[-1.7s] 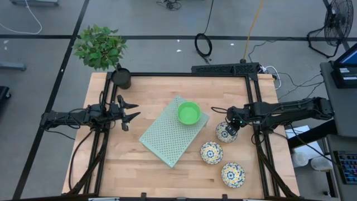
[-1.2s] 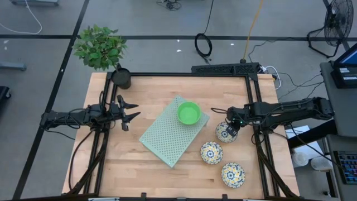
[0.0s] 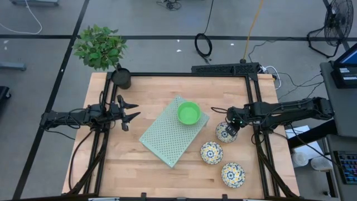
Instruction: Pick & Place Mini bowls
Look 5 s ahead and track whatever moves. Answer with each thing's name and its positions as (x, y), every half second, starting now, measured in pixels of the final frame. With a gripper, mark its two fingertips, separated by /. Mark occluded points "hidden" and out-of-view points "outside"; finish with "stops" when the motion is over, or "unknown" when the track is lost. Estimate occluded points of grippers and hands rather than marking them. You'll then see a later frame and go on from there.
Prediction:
yellow bowl with patterned interior: (226, 132) (226, 132) (226, 132) (226, 132) (226, 133) (225, 133) (221, 126) (216, 117) (212, 110) (212, 107) (212, 106)
robot's right gripper: (231, 127)/(233, 125) (232, 128)/(234, 125) (232, 128)/(235, 125) (232, 128)/(235, 125) (232, 127)/(235, 125) (233, 126)/(233, 126) (230, 118)/(230, 118) (223, 107)/(223, 107) (218, 102)/(218, 102) (219, 97)/(219, 97) (219, 97)/(219, 97)

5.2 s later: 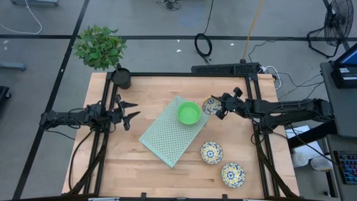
yellow bowl with patterned interior: (212, 106) (204, 89) (193, 93) (176, 95) (168, 89) (168, 87) (167, 86) (164, 89) (158, 94) (161, 132) (161, 137)
robot's left gripper: (138, 105)/(140, 112) (139, 112)/(140, 119) (134, 117)/(134, 125) (140, 105)/(142, 113) (160, 91)/(164, 98) (159, 88)/(164, 95) (155, 84)/(161, 91) (155, 83)/(155, 83) (149, 87)/(149, 87) (160, 118)/(160, 119) (152, 103)/(152, 103)
robot's right gripper: (219, 97)/(219, 97) (212, 83)/(212, 83) (202, 86)/(202, 86) (184, 89)/(184, 89) (178, 81)/(178, 81) (178, 82)/(178, 82) (177, 83)/(177, 83) (175, 89)/(175, 89) (178, 93)/(178, 93) (191, 91)/(191, 90) (206, 85)/(206, 85)

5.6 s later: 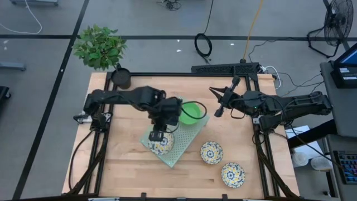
yellow bowl with patterned interior: (161, 142) (161, 140) (161, 138) stops
yellow bowl with patterned interior: (233, 175) (233, 175) (233, 175) (233, 175) (233, 175) (233, 175) (233, 175) (233, 175) (235, 174) (239, 173) (239, 165)
robot's left gripper: (165, 131)/(164, 131) (163, 132)/(163, 132) (163, 127)/(162, 129) (162, 122)/(161, 130) (167, 110)/(163, 122) (171, 107)/(171, 118) (170, 98)/(172, 108) stops
robot's right gripper: (211, 87)/(211, 87) (211, 87)/(211, 87) (211, 87)/(211, 87) (210, 88)/(211, 87) (211, 119)/(212, 112) (237, 150)/(239, 143) (233, 164)/(235, 159) (236, 168)/(238, 163) (239, 167)/(242, 163) (241, 165)/(241, 164) (242, 155)/(242, 155)

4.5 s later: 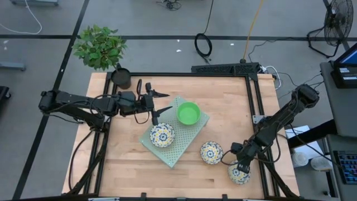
yellow bowl with patterned interior: (239, 173) (239, 165) (235, 159) (232, 144) (228, 124) (226, 110) (221, 99) (211, 93) (204, 87) (194, 87) (189, 87)
robot's left gripper: (170, 95)/(172, 106) (170, 95)/(172, 106) (170, 95)/(172, 106) (170, 95)/(172, 106) (170, 95)/(172, 105) (170, 95)/(172, 105) (170, 95)/(172, 105) (170, 93)/(173, 104) (176, 94)/(178, 105) (179, 88)/(185, 97) (178, 85)/(184, 94)
robot's right gripper: (241, 165)/(241, 164) (242, 155)/(242, 155) (237, 148)/(237, 148) (237, 133)/(237, 133) (236, 116)/(236, 116) (235, 105)/(235, 105) (232, 96)/(232, 96) (220, 89)/(220, 89) (213, 81)/(213, 81) (204, 79)/(204, 79) (197, 81)/(197, 81)

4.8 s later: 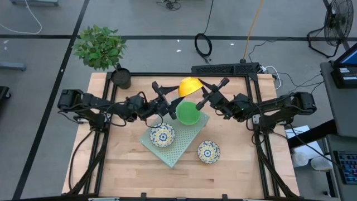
yellow bowl with patterned interior: (190, 87) (187, 87) (182, 87) (171, 81) (163, 72) (152, 112) (153, 138) (160, 134) stops
robot's left gripper: (179, 87)/(184, 96) (178, 85)/(182, 92) (175, 84)/(176, 86) (163, 77)/(164, 78) (152, 62)/(152, 62) (160, 92)/(160, 93) (158, 127)/(158, 127) (167, 122)/(167, 122) (165, 120)/(165, 120) (165, 121)/(164, 122) (165, 120)/(164, 124)
robot's right gripper: (199, 79)/(199, 79) (196, 81)/(196, 81) (193, 85)/(194, 83) (191, 97)/(196, 90) (201, 98)/(206, 93) (203, 98)/(209, 94) stops

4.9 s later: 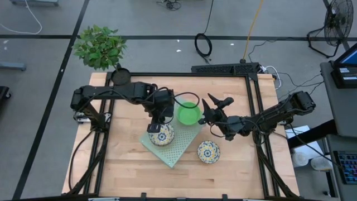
yellow bowl with patterned interior: (209, 152) (209, 152) (209, 152) (209, 152) (209, 152) (209, 152) (209, 152) (209, 152) (215, 149) (220, 146) (221, 145)
robot's left gripper: (165, 120)/(164, 124) (167, 114)/(166, 117) (169, 105)/(168, 109) (168, 87)/(169, 91) stops
robot's right gripper: (204, 98)/(209, 94) (204, 98)/(209, 94) (209, 107)/(214, 103) (209, 112)/(215, 107) (202, 111)/(206, 106) (188, 142)/(187, 135) (214, 139)/(215, 133) (215, 147)/(217, 142) (217, 145)/(219, 141) (224, 138)/(226, 135) (223, 138)/(224, 135)

